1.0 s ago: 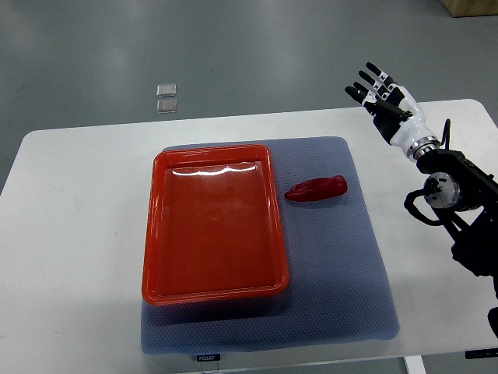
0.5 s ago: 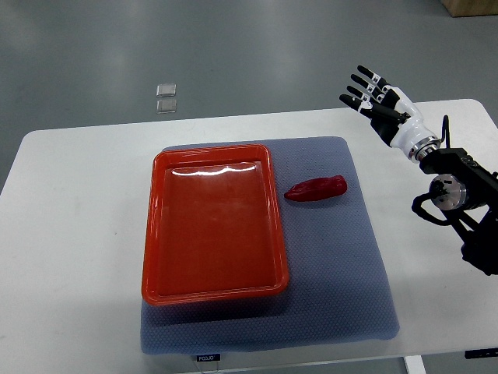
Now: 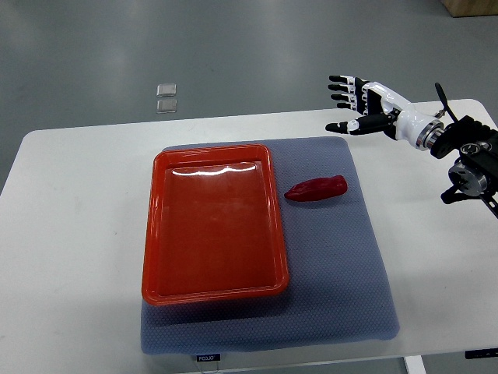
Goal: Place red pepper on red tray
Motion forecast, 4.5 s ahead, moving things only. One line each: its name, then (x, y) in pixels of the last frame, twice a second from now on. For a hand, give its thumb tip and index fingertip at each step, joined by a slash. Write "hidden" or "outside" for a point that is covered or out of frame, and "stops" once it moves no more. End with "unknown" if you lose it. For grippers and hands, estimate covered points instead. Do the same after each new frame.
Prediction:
red pepper: (316, 189) (316, 189) (316, 189) (317, 190) (312, 178) (291, 175) (249, 196) (208, 217) (211, 223) (211, 223)
white and black robot hand: (328, 127)/(331, 78) (328, 182)/(309, 134) (330, 188)/(311, 152) (332, 195)/(313, 170) (328, 186)/(310, 166) (309, 183)/(289, 161) (272, 205)/(242, 178) (235, 228)/(196, 196) (238, 176)/(222, 126) (303, 125)/(317, 85)

